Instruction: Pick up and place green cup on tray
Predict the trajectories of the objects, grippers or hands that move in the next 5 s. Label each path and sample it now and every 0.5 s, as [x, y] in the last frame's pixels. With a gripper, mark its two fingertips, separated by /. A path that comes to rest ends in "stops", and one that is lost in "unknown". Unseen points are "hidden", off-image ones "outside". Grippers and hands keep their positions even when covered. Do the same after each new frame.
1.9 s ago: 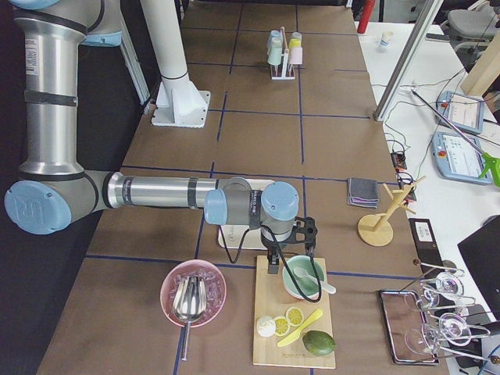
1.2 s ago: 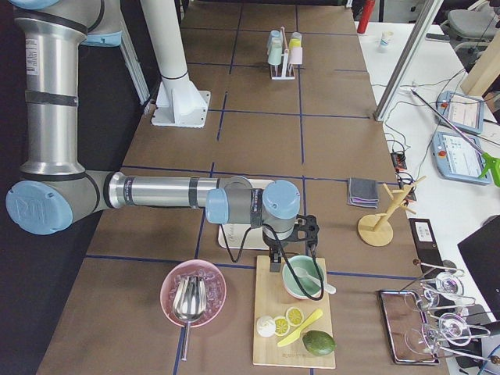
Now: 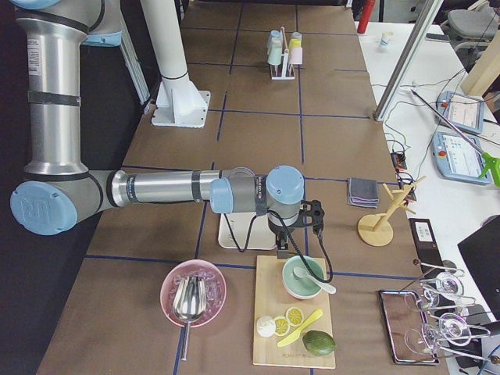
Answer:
cream rectangular tray: [249, 213] [249, 213] [249, 213] [249, 213] [249, 213] [249, 213] [249, 213] [250, 211] [254, 204] [263, 177] [272, 148]
robot's right gripper: [280, 226]/[281, 253] [274, 219]/[275, 246] [265, 218]/[264, 243] [255, 228]/[252, 251] [250, 232]/[248, 254] [248, 237]/[245, 257] [246, 244]/[244, 255] [245, 248]/[245, 250] [249, 238]/[249, 239] [254, 214]/[254, 216] [268, 178]/[268, 180]

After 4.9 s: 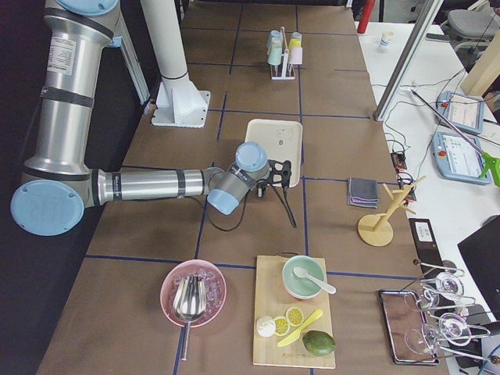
cream rectangular tray: [272, 152] [275, 127] [278, 103] [276, 99] [271, 103] [270, 107] [268, 111] stops
robot's left gripper: [275, 11]/[273, 16] [274, 12]/[272, 17] [274, 12]/[272, 17] [274, 11]/[273, 17] [275, 11]/[273, 16] [275, 11]/[274, 16] [282, 7]/[280, 12] [293, 3]/[288, 9] [287, 2]/[277, 12] [281, 10]/[268, 20] [277, 21]/[263, 30]
robot's right gripper: [265, 185]/[265, 186] [277, 150]/[277, 151] [272, 120]/[272, 121] [263, 119]/[263, 119] [264, 122]/[264, 122] [265, 120]/[264, 125] [272, 109]/[269, 125] [278, 109]/[275, 125] [283, 124]/[283, 139] [285, 140]/[288, 156] [286, 144]/[289, 160]

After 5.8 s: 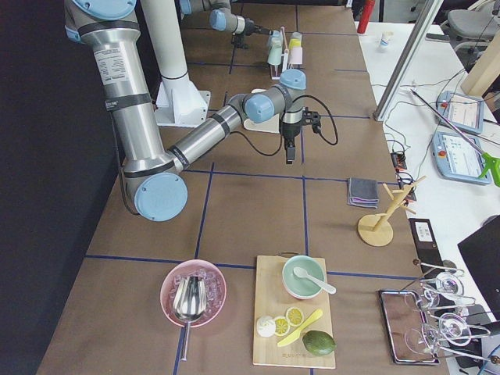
pale green cup: [275, 54] [275, 54] [275, 54] [275, 54] [275, 51] [276, 49] [276, 48] [277, 47] stops
robot's left gripper: [270, 41]/[258, 39] [269, 54]/[258, 49] [270, 62]/[260, 56] [272, 65]/[263, 58] [273, 65]/[264, 58] [275, 65]/[265, 58] [276, 65]/[267, 58] [276, 65]/[268, 59] [276, 65]/[269, 60] [277, 63]/[270, 58] [277, 60]/[270, 56]
robot's right gripper: [286, 147]/[289, 163] [286, 149]/[288, 165] [286, 151]/[288, 167] [289, 163]/[293, 182] [292, 175]/[297, 195] stops

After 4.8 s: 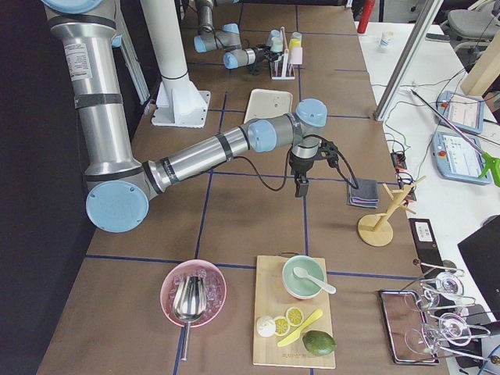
pale green cup: [277, 45] [276, 43] [276, 41] [276, 39] [277, 36] [279, 32] [278, 32] [277, 33] [276, 34] [281, 50] [283, 65]
robot's left gripper: [277, 62]/[270, 57] [277, 58]/[270, 53] [277, 57]/[270, 52] [277, 55]/[270, 50] [277, 51]/[270, 46] [280, 45]/[272, 41] [283, 29]/[275, 27] [282, 23]/[273, 29] [281, 33]/[273, 44] [285, 55]/[279, 65] [287, 73]/[282, 80]
robot's right gripper: [294, 175]/[298, 196] [294, 175]/[298, 195] [294, 174]/[298, 195] [294, 175]/[298, 195] [294, 174]/[298, 195] [293, 175]/[298, 195] [294, 176]/[298, 196] [296, 182]/[300, 204] [300, 195]/[305, 218] [299, 218]/[304, 244] [282, 233]/[284, 261]

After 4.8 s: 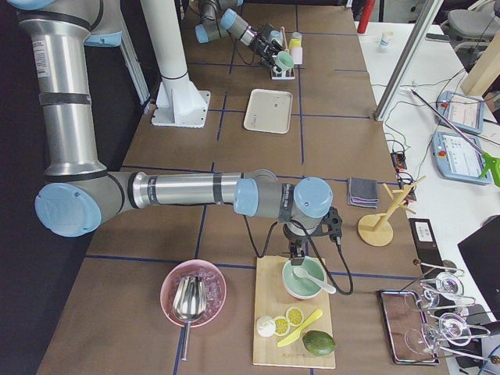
pale green cup: [284, 60] [283, 70] [283, 81] [283, 90] [282, 95] [281, 98] [280, 100] [278, 102] [276, 103] stops
robot's left gripper: [286, 65]/[282, 73] [286, 79]/[282, 85] [287, 88]/[281, 93] [286, 96]/[279, 100] [285, 101]/[278, 106] [285, 102]/[278, 108] [283, 103]/[275, 109] [283, 102]/[274, 109] [283, 101]/[272, 108] [284, 97]/[273, 105] [288, 84]/[276, 92]
robot's right gripper: [290, 229]/[293, 257] [280, 233]/[282, 262] stops

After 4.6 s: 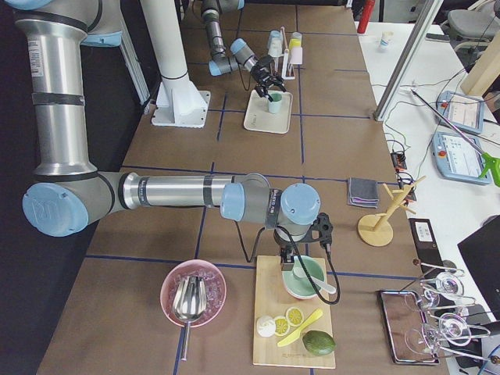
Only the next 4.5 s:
robot's left gripper: [284, 95]/[273, 103] [290, 79]/[279, 87] [303, 56]/[294, 61] [311, 27]/[305, 29] [298, 10]/[294, 13] [280, 5]/[278, 10] [266, 10]/[266, 15] stops

